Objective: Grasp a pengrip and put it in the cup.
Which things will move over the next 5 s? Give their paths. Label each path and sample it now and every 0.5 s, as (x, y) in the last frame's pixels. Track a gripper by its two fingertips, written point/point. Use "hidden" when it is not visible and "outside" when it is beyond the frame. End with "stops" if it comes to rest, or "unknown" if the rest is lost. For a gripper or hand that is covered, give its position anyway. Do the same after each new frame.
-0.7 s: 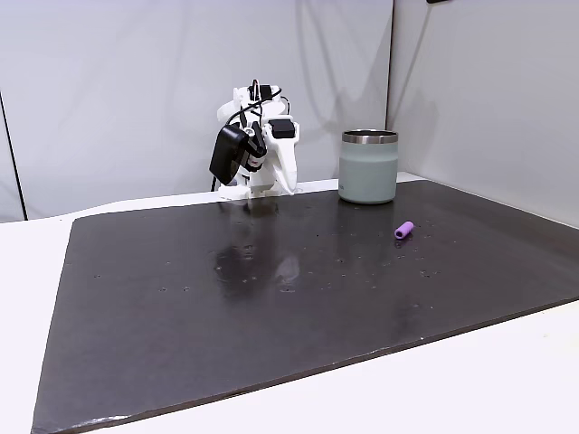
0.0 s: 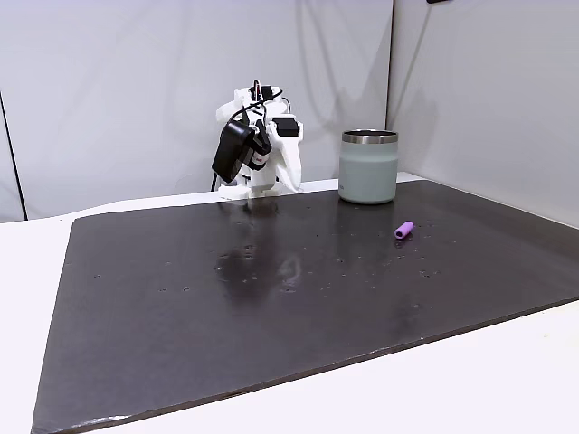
purple pen grip: (404, 230) (404, 230) (404, 230) (404, 230) (405, 230) (405, 231) (405, 231) (404, 215) (404, 151) (394, 98) (376, 101)
white robot gripper: (295, 192)/(299, 191) (312, 193)/(316, 193) (337, 204)/(341, 204) (365, 218)/(368, 218) (381, 225)/(386, 225) (390, 227)/(399, 228) (399, 230)/(411, 231) (400, 213)/(412, 215) (399, 151)/(410, 151) (389, 99)/(400, 97) (371, 102)/(382, 99)

